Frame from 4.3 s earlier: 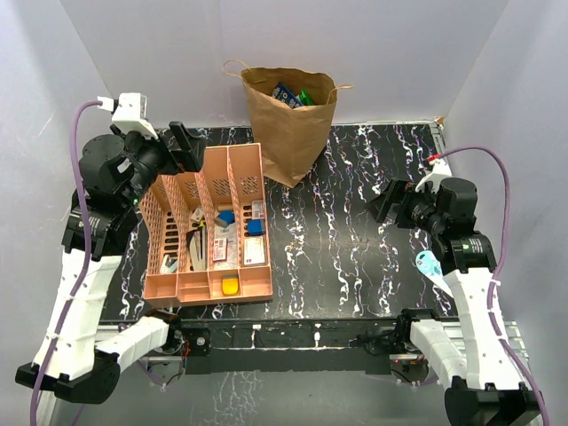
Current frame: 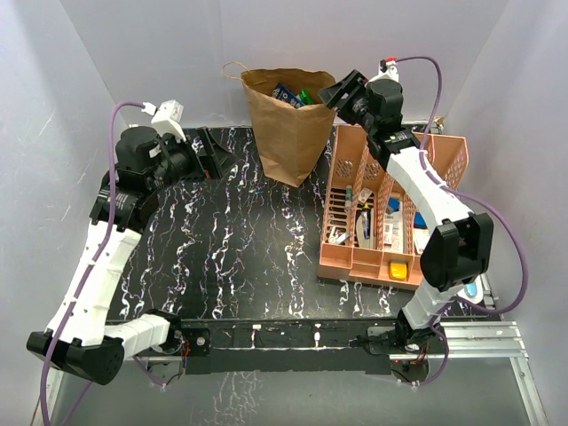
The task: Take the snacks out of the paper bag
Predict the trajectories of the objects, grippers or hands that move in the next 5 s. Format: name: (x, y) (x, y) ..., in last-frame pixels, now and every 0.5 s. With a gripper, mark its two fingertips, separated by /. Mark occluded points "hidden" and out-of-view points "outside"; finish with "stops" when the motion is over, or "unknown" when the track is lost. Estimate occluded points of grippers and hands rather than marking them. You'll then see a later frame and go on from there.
brown paper bag: (289, 122) (289, 122) (289, 122) (283, 121) (280, 128) (273, 157) (271, 179) (272, 182) (272, 181) (267, 169) (261, 154)
blue Burts chips packet: (286, 98) (286, 98) (286, 98) (278, 96) hidden hidden (274, 169) (275, 169) (274, 168) (265, 159) (255, 149)
dark blue and white snack packet: (283, 98) (283, 98) (283, 98) (277, 96) hidden hidden (264, 162) (265, 162) (265, 161) (256, 154) (245, 146)
robot's left gripper: (210, 160)/(237, 158) (209, 163)/(235, 161) (210, 167)/(236, 165) (209, 169)/(235, 165) (203, 159)/(230, 154) (190, 148)/(220, 142) (194, 149)/(224, 143) (188, 149)/(211, 134) (200, 136)/(213, 120) (210, 131)/(212, 129) (194, 101)/(194, 101)
robot's right gripper: (322, 91)/(334, 100) (325, 78)/(338, 89) (322, 76)/(330, 82) (306, 65)/(307, 65) (263, 81)/(263, 81) (238, 119)/(238, 119) (262, 160)/(263, 160) (270, 160)/(271, 160) (272, 156)/(272, 156) (268, 146)/(269, 146) (296, 88)/(296, 88)

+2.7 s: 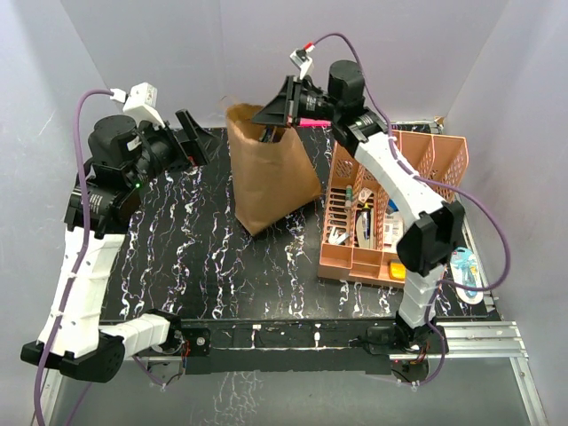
brown paper bag: (269, 170) (272, 181) (272, 182) (270, 178) (264, 163) (258, 148) (252, 155) (245, 180) (241, 190) stops
blue Burts chips packet: hidden (274, 169) (275, 169) (272, 166) (261, 155) (251, 145) (241, 153) (234, 181) (233, 193) stops
dark blue and white snack packet: hidden (265, 162) (265, 162) (262, 159) (252, 151) (241, 143) (230, 155) (222, 185) (220, 198) stops
robot's left gripper: (190, 146)/(220, 140) (193, 149)/(224, 142) (189, 140)/(208, 124) (202, 136)/(211, 122) (209, 124)/(209, 124) (192, 110)/(192, 110) (211, 168)/(211, 168) (212, 219)/(214, 218) (158, 220)/(185, 203) (144, 218)/(166, 194) (190, 247)/(194, 235)
robot's right gripper: (250, 120)/(250, 120) (268, 160)/(269, 160) (271, 160)/(271, 160) (272, 156)/(272, 156) (272, 134)/(272, 134) (301, 76)/(301, 76) (276, 76)/(276, 76) (212, 132)/(212, 132) (215, 155)/(215, 154) (219, 150)/(219, 149) (219, 147)/(219, 147)

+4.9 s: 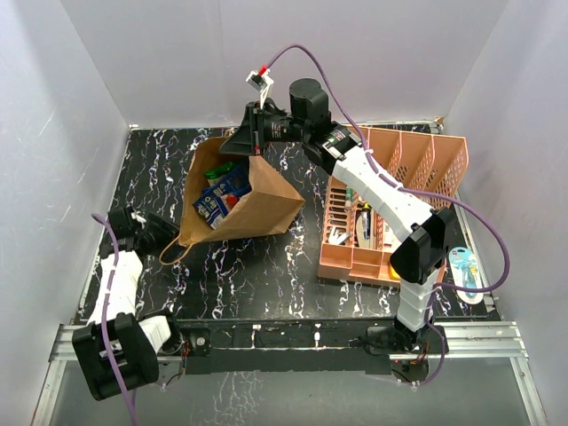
brown paper bag: (238, 193) (253, 186) (267, 178) (272, 175) (261, 194) stops
blue Burts chips packet: (232, 195) (250, 198) (265, 187) (275, 183) (260, 192) (261, 191) (261, 191) (261, 193) (260, 195) stops
dark blue and white snack packet: (219, 199) (234, 201) (250, 188) (256, 188) (247, 198) (247, 198) (249, 199) (249, 204) (249, 207) stops
robot's left gripper: (185, 245)/(190, 232) (234, 242)/(236, 235) (264, 228)/(266, 222) (235, 248)/(241, 229) (188, 209)/(204, 190) (215, 197)/(229, 198) (250, 196)/(255, 198) (248, 185)/(252, 186) (247, 183)/(258, 188) (241, 183)/(260, 188) (236, 184)/(256, 187)
robot's right gripper: (219, 149)/(220, 149) (226, 130)/(226, 130) (234, 128)/(234, 128) (242, 152)/(242, 152) (234, 149)/(234, 149) (234, 142)/(235, 142) (235, 137)/(235, 137) (237, 134)/(237, 134) stops

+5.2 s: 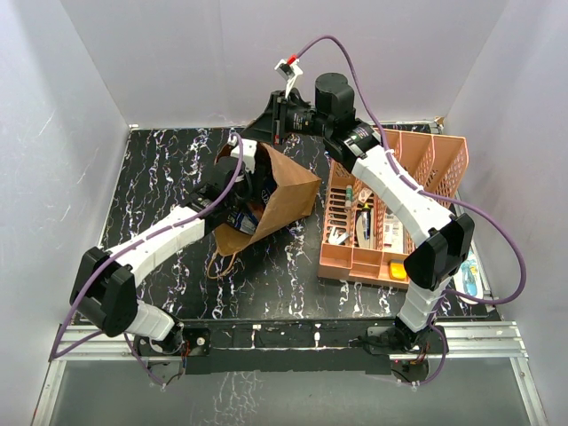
blue Burts chips packet: (257, 196) (258, 197) (260, 198) (248, 192) (215, 174) (186, 153) (179, 169) (172, 189) (168, 193) stops
dark blue and white snack packet: (245, 207) (245, 207) (246, 207) (248, 205) (252, 197) (257, 191) (258, 195) (260, 198) stops
robot's left gripper: (242, 181)/(259, 185) (256, 184)/(272, 190) (269, 197)/(269, 197) (255, 193)/(255, 193) (222, 195)/(222, 195) (175, 156)/(175, 156) (150, 163)/(150, 163) (160, 177)/(162, 176) (148, 191)/(158, 180) (202, 165)/(211, 161) (212, 175)/(222, 175)
robot's right gripper: (241, 134)/(241, 134) (242, 134)/(243, 134) (244, 135)/(244, 135) (252, 138)/(252, 137) (263, 134)/(263, 134) (278, 132)/(278, 132) (280, 132)/(281, 132) (278, 135)/(278, 134) stops

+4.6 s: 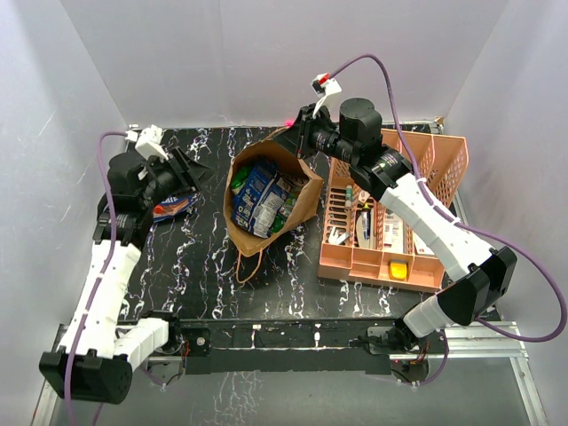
dark blue and white snack packet: (261, 199) (261, 199) (261, 199) (262, 201) (262, 201) (263, 202) (264, 203) (266, 204) (263, 198) (242, 183) (214, 170)
robot's left gripper: (204, 174)/(214, 170) (224, 178)/(233, 178) (269, 201)/(280, 207) (261, 195)/(274, 203) (248, 187)/(270, 198) (247, 185)/(264, 192) (257, 189)/(263, 191) (259, 193)/(266, 196) (261, 193)/(261, 193) (236, 189)/(236, 189) (169, 145)/(169, 145)

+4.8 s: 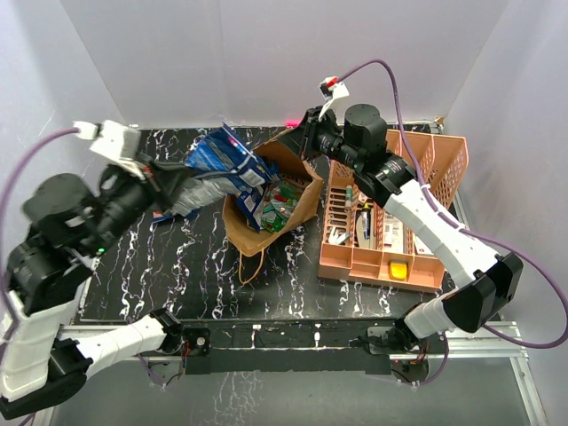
brown paper bag: (271, 192) (272, 193) (273, 194) (274, 194) (274, 194) (274, 194) (276, 190) (276, 190) (275, 193) (273, 206) (273, 206)
dark blue and white snack packet: (219, 170) (203, 169) (187, 168) (172, 169) (173, 182) (178, 185) stops
robot's left gripper: (196, 164)/(196, 164) (163, 123)/(163, 123) (152, 140)/(152, 140) (166, 159)/(166, 159) (163, 179)/(163, 179) (160, 199)/(168, 186) (153, 173)/(170, 149) (188, 144)/(215, 130) (213, 176)/(236, 187) (278, 233)/(288, 244) (267, 233)/(273, 236)
robot's right gripper: (280, 137)/(280, 136) (284, 139)/(284, 139) (284, 138)/(285, 138) (284, 141)/(285, 141) (284, 141)/(284, 141) (284, 141)/(284, 141) (280, 152)/(280, 151) (277, 156)/(278, 156) (277, 153)/(278, 153) (270, 163)/(270, 163) (275, 160)/(276, 159)

